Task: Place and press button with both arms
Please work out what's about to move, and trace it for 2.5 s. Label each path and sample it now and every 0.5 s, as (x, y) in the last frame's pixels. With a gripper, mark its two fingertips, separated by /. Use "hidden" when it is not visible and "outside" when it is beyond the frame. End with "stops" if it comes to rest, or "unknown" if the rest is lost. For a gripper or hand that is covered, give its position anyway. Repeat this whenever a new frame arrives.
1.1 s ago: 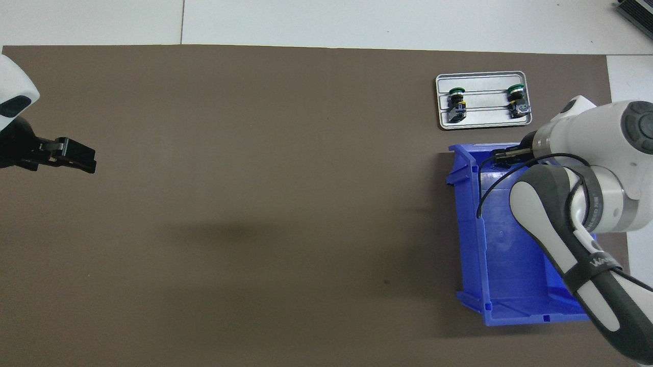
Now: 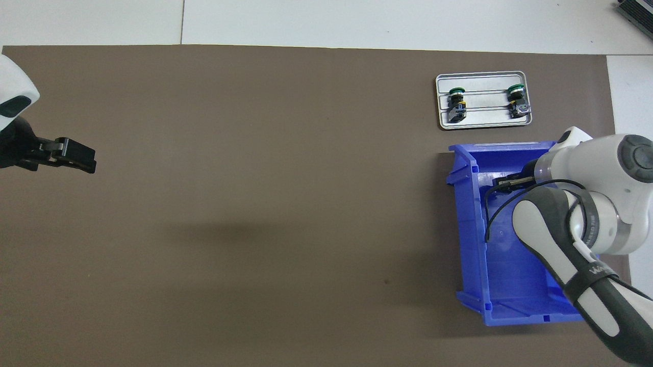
robot's right gripper: (513, 182)/(496, 184) (520, 179)/(496, 183) (550, 161)/(511, 164) (567, 163)/(522, 160) (560, 164)/(510, 161) (573, 163)/(520, 159)

